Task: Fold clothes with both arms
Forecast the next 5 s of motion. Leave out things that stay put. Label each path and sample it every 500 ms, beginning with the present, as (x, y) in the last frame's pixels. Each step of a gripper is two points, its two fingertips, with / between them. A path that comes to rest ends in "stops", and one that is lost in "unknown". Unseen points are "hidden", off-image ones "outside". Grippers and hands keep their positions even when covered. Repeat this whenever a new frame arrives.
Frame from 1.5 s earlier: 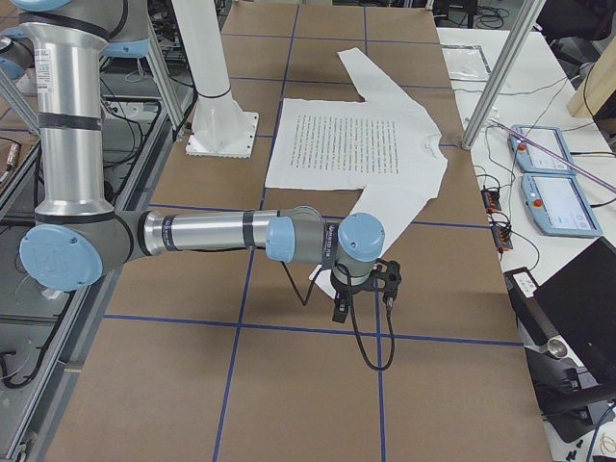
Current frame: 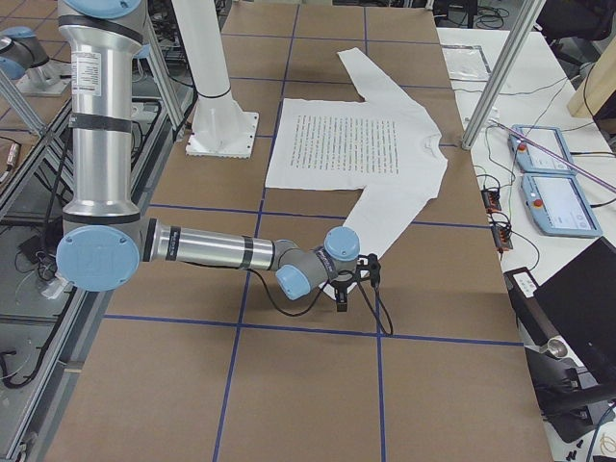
white long-sleeve shirt with black text: (364, 154) (364, 154) (364, 154) (364, 154) (364, 154) (364, 152) (364, 151) (363, 147) (361, 143) stops
robot's right gripper: (338, 278)/(341, 306) (334, 281)/(337, 306) (333, 286)/(334, 306) (333, 289)/(334, 301) (335, 294)/(335, 295) (345, 269)/(346, 269) (372, 210)/(372, 211) (396, 137)/(396, 138) (401, 90)/(401, 90) (390, 80)/(390, 80) (387, 99)/(387, 99)

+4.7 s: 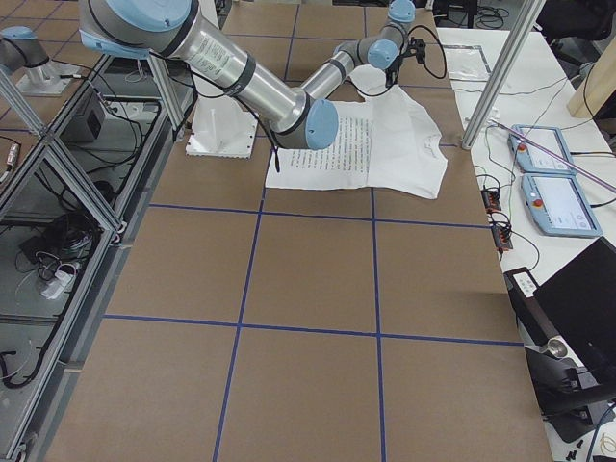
robot's left gripper: outside/(361, 2) outside/(361, 1) outside/(363, 1) outside/(366, 1) (367, 9)/(365, 16) (356, 28)/(358, 34) (351, 42)/(353, 49) (350, 44)/(351, 52) stops
robot's right gripper: (387, 86)/(388, 86) (388, 104)/(388, 104) (390, 90)/(391, 92) (390, 73)/(394, 88) (393, 75)/(393, 91) (394, 113)/(394, 128) (393, 153)/(398, 172) (388, 167)/(394, 187) stops

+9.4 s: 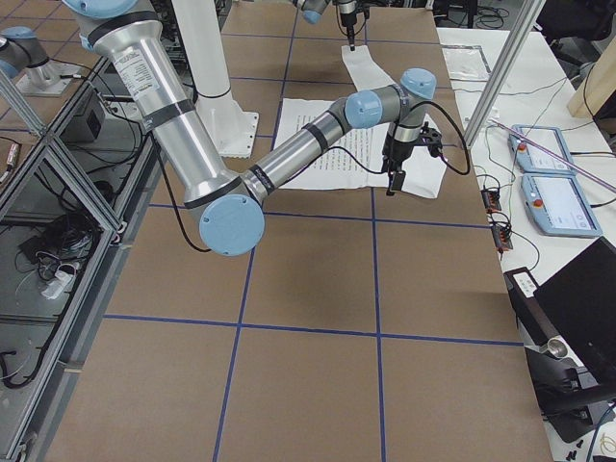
robot's left gripper: (352, 52)/(352, 52) (358, 57)/(358, 58) (366, 72)/(366, 72) (378, 82)/(378, 82) (379, 92)/(379, 92) (368, 103)/(368, 104) (371, 122)/(371, 122) (362, 142)/(362, 142) (352, 150)/(352, 150) (346, 155)/(347, 156) (347, 148)/(350, 153)
robot's right gripper: (384, 173)/(389, 195) (367, 184)/(371, 206) (349, 203)/(352, 226) (343, 214)/(346, 238) (344, 214)/(346, 239) (345, 215)/(347, 239) (345, 216)/(347, 241) (345, 218)/(347, 242) (345, 219)/(347, 243) (345, 216)/(347, 241) (345, 209)/(348, 234)

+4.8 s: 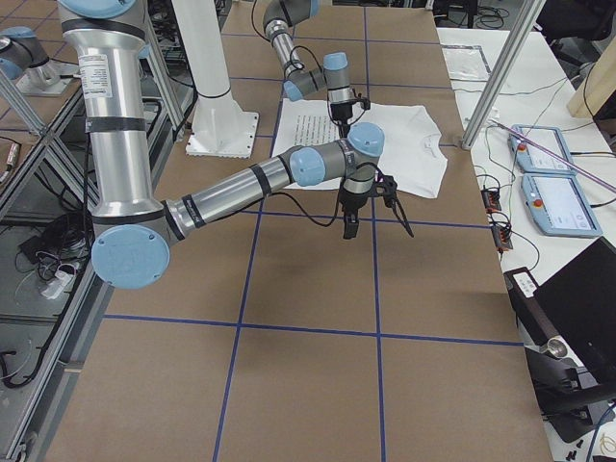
robot's left gripper: (346, 151)/(348, 155) (348, 140)/(351, 145) (342, 109)/(342, 116) (333, 79)/(330, 85) (329, 70)/(326, 76) (330, 69)/(326, 75) (330, 69)/(326, 75) (330, 69)/(326, 75) (330, 69)/(326, 75) (330, 69)/(326, 76) (316, 73)/(315, 81)
robot's right gripper: (345, 213)/(347, 237) (344, 194)/(346, 219) (326, 168)/(324, 191) (298, 162)/(294, 181) (280, 170)/(276, 187) (276, 175)/(272, 191) (273, 176)/(269, 192) (271, 181)/(270, 189) (270, 182)/(270, 183) (271, 177)/(271, 177) (272, 173)/(272, 173)

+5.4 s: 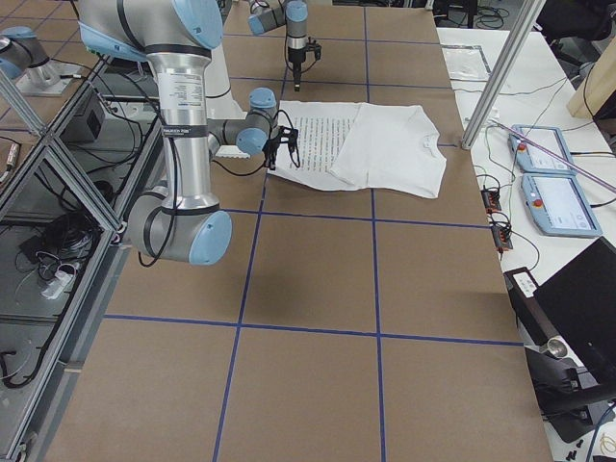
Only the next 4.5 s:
robot's left gripper: (297, 83)/(297, 92) (283, 93)/(283, 104) (283, 95)/(283, 106) (284, 96)/(284, 107) (285, 97)/(285, 107) (285, 99)/(285, 107) (285, 101)/(285, 106) (284, 104)/(284, 104) (283, 98)/(283, 98) (280, 85)/(280, 85)
robot's right gripper: (273, 169)/(273, 170) (274, 167)/(274, 168) (275, 165)/(275, 166) (275, 165)/(275, 166) (276, 166)/(276, 166) (276, 166)/(276, 166) (277, 166)/(276, 166) (277, 165)/(277, 166) (279, 163)/(279, 164) (272, 151)/(272, 152)

